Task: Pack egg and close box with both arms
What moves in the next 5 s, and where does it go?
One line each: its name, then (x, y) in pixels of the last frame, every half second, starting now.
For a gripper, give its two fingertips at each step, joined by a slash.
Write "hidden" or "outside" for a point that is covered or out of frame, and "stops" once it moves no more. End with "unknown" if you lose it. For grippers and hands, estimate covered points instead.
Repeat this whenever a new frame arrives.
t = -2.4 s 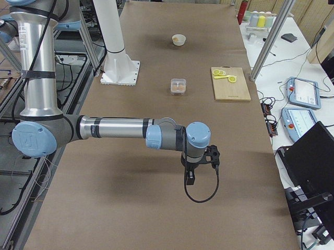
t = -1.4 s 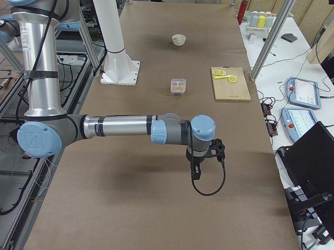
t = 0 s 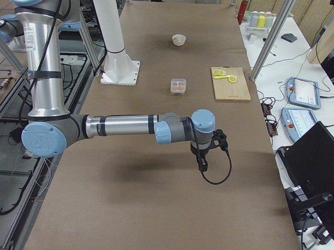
robot's left gripper: outside (199, 0)/(193, 4) (196, 13)/(189, 16) (192, 24)/(184, 26) (187, 32)/(180, 33) (182, 35)/(175, 36) (179, 37)/(173, 38) (179, 39)/(172, 39) stops
robot's right gripper: (196, 151)/(201, 168) (198, 135)/(205, 150) (197, 119)/(205, 131) (196, 108)/(204, 119) stops

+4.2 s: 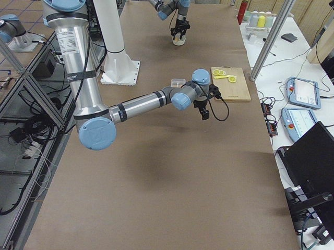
brown egg: (176, 40) (177, 39) (178, 38) (180, 37) (177, 46) (175, 54) (172, 62) (169, 68) (171, 70) (173, 73) (175, 75)
robot's left gripper: (178, 40)/(172, 40) (178, 40)/(172, 40) (177, 40)/(173, 40) (179, 38)/(175, 38) (183, 36)/(179, 36) (184, 48)/(181, 47) (172, 64)/(168, 63) (171, 68)/(166, 67) (170, 72)/(164, 71) (174, 72)/(169, 72) (177, 75)/(172, 75)

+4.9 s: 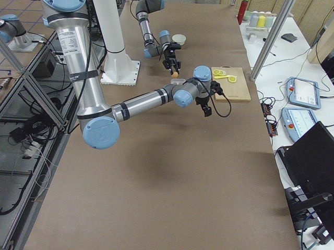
brown egg: (175, 75) (175, 77) (175, 78) (175, 80) stops
robot's left gripper: (177, 75)/(172, 75) (178, 76)/(173, 77) (178, 78)/(173, 79) (176, 80)/(171, 80) (177, 80)/(173, 81) (178, 80)/(173, 81) (178, 80)/(173, 81) (177, 80)/(172, 81) (178, 80)/(171, 80) (179, 78)/(171, 78) (182, 73)/(175, 73)

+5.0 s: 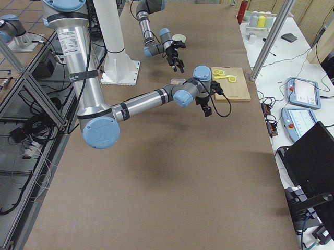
robot's left gripper: (182, 73)/(176, 72) (182, 67)/(177, 64) (180, 63)/(178, 62) (179, 70)/(179, 70) (181, 76)/(181, 76) (182, 79)/(182, 79) (178, 80)/(178, 80) stops
robot's right gripper: (199, 105)/(206, 115) (196, 97)/(203, 108) (188, 88)/(194, 99) (182, 83)/(186, 90) (180, 80)/(183, 84) (180, 81)/(182, 83) (180, 82)/(181, 84) (179, 87)/(179, 87) (178, 85)/(178, 85) (177, 82)/(177, 82) (177, 75)/(177, 75)

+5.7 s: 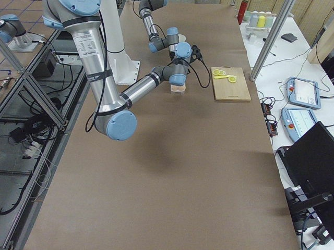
robot's left gripper: (178, 78)/(178, 78) (185, 64)/(185, 64) (189, 43)/(191, 43) (190, 21)/(190, 26) (194, 4)/(192, 9) outside outside outside stops
robot's right gripper: (184, 69)/(184, 69) (194, 73)/(194, 74) (202, 85)/(204, 94) (206, 109)/(212, 120) (206, 129)/(213, 142) (197, 150)/(202, 166) (193, 153)/(197, 170) (192, 154)/(195, 172) stops

